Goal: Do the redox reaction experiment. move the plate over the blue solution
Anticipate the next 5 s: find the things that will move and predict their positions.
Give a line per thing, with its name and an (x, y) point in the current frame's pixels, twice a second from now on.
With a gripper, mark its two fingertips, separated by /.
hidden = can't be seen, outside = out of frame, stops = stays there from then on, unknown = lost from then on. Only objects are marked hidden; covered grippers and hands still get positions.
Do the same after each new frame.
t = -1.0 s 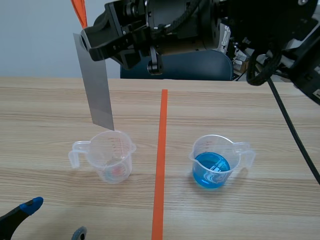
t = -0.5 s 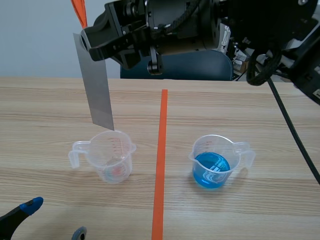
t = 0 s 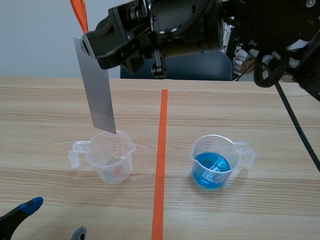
metal plate with orange tab: (95, 79) (154, 79) (216, 79) (233, 94) (239, 99) (241, 94) (243, 90) (243, 88) stops
robot's left gripper: (36, 202)/(75, 228) (36, 202)/(75, 228) (10, 198)/(50, 225) outside outside outside (36, 121)/(36, 121) (92, 118)/(92, 118) (137, 111)/(137, 111) (164, 116)/(164, 116) (171, 118)/(171, 118)
robot's right gripper: (91, 43)/(92, 43) (153, 42)/(154, 41) (230, 34)/(230, 33) (243, 64)/(243, 63) (252, 69)/(252, 68) (256, 61)/(256, 60) (257, 58)/(257, 58) stops

